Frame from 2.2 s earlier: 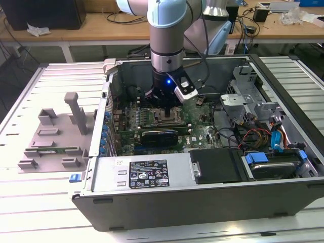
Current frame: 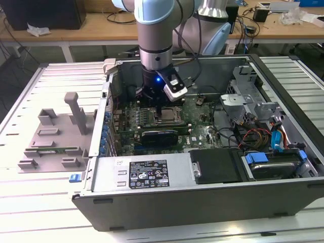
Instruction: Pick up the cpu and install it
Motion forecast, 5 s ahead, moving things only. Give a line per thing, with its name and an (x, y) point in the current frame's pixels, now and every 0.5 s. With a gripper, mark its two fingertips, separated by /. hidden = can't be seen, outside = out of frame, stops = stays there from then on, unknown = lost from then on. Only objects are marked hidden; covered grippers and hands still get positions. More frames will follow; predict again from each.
gripper: (159, 114)/(159, 114) (159, 115)/(159, 115) (158, 116)/(158, 116) (158, 116)/(158, 116) (158, 116)/(158, 116) (158, 116)/(158, 116) (158, 114)/(158, 114) (158, 108)/(158, 108) (158, 105)/(158, 105) (161, 105)/(161, 105) (169, 105)/(169, 105)

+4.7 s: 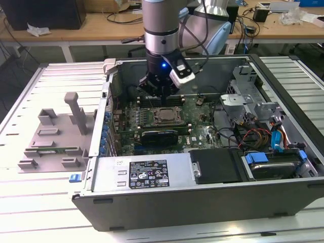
gripper: (163, 105)/(163, 105) (170, 105)/(170, 105) (170, 106)/(170, 106) (170, 104)/(170, 104) (170, 103)/(170, 103) (170, 103)/(170, 103) (170, 103)/(170, 103) (161, 103)/(161, 103) (150, 104)/(149, 104) (143, 104)/(143, 104) (143, 102)/(143, 102)

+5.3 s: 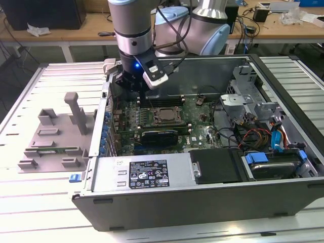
thin metal socket lever: (150, 102) (150, 102) (150, 102) (150, 102) (150, 102) (152, 101) (159, 103) (163, 103) stops
gripper: (143, 98)/(143, 98) (143, 97)/(143, 97) (141, 97)/(140, 97) (140, 94)/(140, 94) (142, 93)/(141, 93) (148, 94)/(147, 94) (154, 95)/(154, 95) (157, 96)/(157, 96) (158, 98)/(157, 98) (159, 100)/(159, 100) (160, 102)/(160, 102)

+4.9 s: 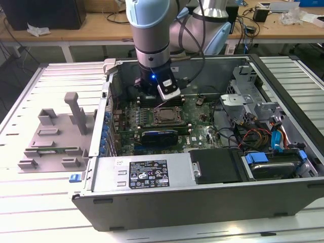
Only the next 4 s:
gripper: (160, 101)/(160, 101) (160, 102)/(160, 102) (161, 101)/(161, 101) (163, 101)/(163, 101) (164, 101)/(163, 101) (164, 101)/(164, 101) (165, 102)/(165, 102) (166, 103)/(165, 103) (169, 103)/(168, 103)

